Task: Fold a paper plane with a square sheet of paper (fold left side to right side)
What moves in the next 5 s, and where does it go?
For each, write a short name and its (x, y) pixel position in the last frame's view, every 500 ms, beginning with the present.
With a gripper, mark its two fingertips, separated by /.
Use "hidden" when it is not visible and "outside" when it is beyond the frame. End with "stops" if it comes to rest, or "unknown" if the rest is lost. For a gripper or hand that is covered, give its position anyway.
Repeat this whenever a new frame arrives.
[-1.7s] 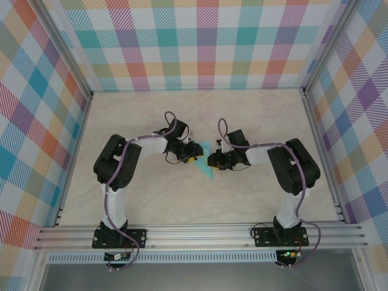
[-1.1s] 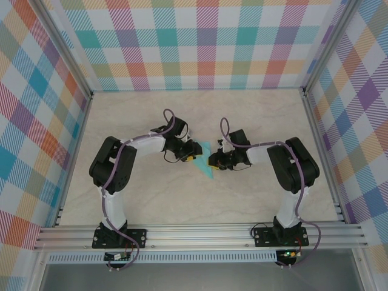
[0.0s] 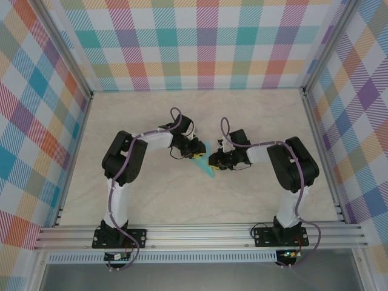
robot's left gripper: (202, 156)/(206, 154) (202, 156)/(206, 154) (202, 156)/(206, 154) (202, 156)/(206, 154) (202, 156)/(206, 154) (202, 156)/(206, 154) (202, 156)/(206, 155) (203, 157)/(206, 156) (203, 157)/(206, 156) (202, 157)/(206, 156) (197, 148)/(200, 146)
robot's right gripper: (207, 165)/(208, 166) (209, 165)/(212, 167) (205, 163)/(208, 164) (204, 168)/(207, 169) (204, 170)/(207, 171) (205, 172)/(207, 173) (206, 175)/(208, 176) (210, 184)/(212, 184) (205, 173)/(206, 173) stops

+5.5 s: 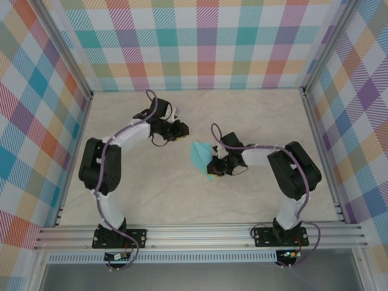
turquoise folded paper: (202, 158) (203, 158) (203, 158) (203, 159) (203, 159) (203, 158) (204, 159) (204, 160) (205, 145) (207, 112) (212, 111)
robot's left gripper: (186, 136)/(189, 135) (204, 160)/(206, 160) (206, 164)/(207, 163) (206, 164)/(208, 164) (204, 161)/(206, 160) (195, 144)/(199, 141) (186, 144)/(191, 140) (203, 150)/(207, 147) (207, 147)/(207, 147) (206, 99)/(206, 99) (213, 99)/(213, 99)
robot's right gripper: (208, 174)/(208, 174) (208, 174)/(208, 174) (208, 174)/(208, 174) (208, 174)/(208, 174) (208, 174)/(208, 174) (206, 175)/(208, 176) (214, 156)/(230, 156) (228, 164)/(246, 164) (229, 161)/(246, 161) (234, 144)/(239, 146) (218, 142)/(219, 138)

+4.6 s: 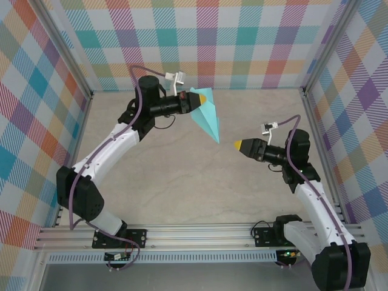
turquoise folded paper: (207, 112) (213, 110) (213, 115) (211, 122) (208, 141) (208, 155) (209, 159) (210, 159) (211, 159) (212, 159) (213, 161)
robot's left gripper: (206, 100)/(206, 100) (213, 99)/(213, 99) (215, 102)/(215, 102) (199, 104)/(208, 108) (134, 113)/(152, 115) (129, 114)/(148, 115) (134, 117)/(154, 117) (167, 133)/(184, 130) (193, 152)/(205, 147) (204, 150)/(206, 149) (206, 151)/(206, 151)
robot's right gripper: (235, 144)/(240, 146) (218, 142)/(219, 138) (217, 133)/(218, 130) (217, 139)/(218, 138) (217, 155)/(220, 154) (213, 164)/(215, 162) (211, 178)/(217, 167) (216, 171)/(238, 161) (235, 164)/(252, 167) (231, 166)/(248, 168) (226, 159)/(237, 164)

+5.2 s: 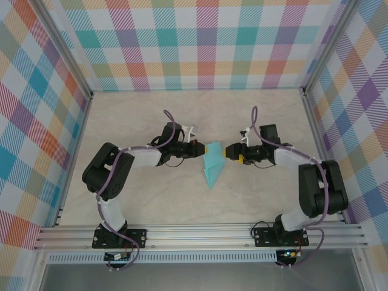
turquoise folded paper: (213, 162) (215, 164) (213, 166) (212, 168) (210, 169) stops
robot's left gripper: (207, 150)/(207, 150) (208, 152)/(208, 152) (207, 153)/(209, 153) (196, 148)/(205, 151) (202, 182)/(213, 190) (206, 180)/(217, 188) (203, 179)/(211, 185) (205, 182)/(209, 185) (206, 183)/(206, 183) stops
robot's right gripper: (223, 154)/(230, 158) (219, 153)/(223, 155) (219, 156)/(221, 156) (218, 159)/(218, 159) (216, 158)/(217, 159) (216, 161)/(217, 161) (216, 161)/(217, 162) (216, 163)/(218, 163) (215, 158)/(221, 160) (222, 150)/(232, 156) (226, 159)/(237, 164)

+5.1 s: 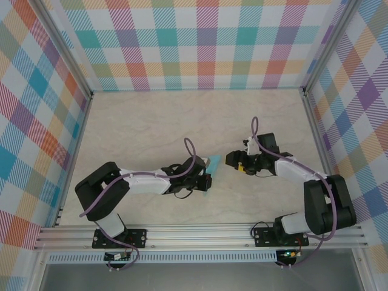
turquoise folded paper: (209, 172) (206, 167) (207, 167) (206, 167) stops
robot's left gripper: (210, 182)/(210, 182) (207, 175)/(207, 175) (206, 175)/(206, 175) (205, 175)/(205, 175) (205, 175)/(205, 175) (204, 176)/(205, 175) (202, 174)/(206, 172) (194, 165)/(198, 162) (199, 161)/(202, 158) stops
robot's right gripper: (224, 162)/(234, 167) (216, 166)/(224, 169) (211, 165)/(218, 169) (208, 162)/(214, 166) stops

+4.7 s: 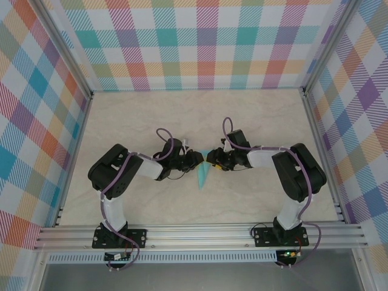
robot's right gripper: (206, 161)/(212, 165) (206, 160)/(213, 164) (204, 142)/(215, 151) (201, 143)/(213, 152) (199, 143)/(212, 153) (199, 144)/(212, 154) (199, 145)/(212, 154) (199, 145)/(212, 154) (198, 145)/(212, 154) (198, 142)/(213, 151) (205, 147)/(208, 149)

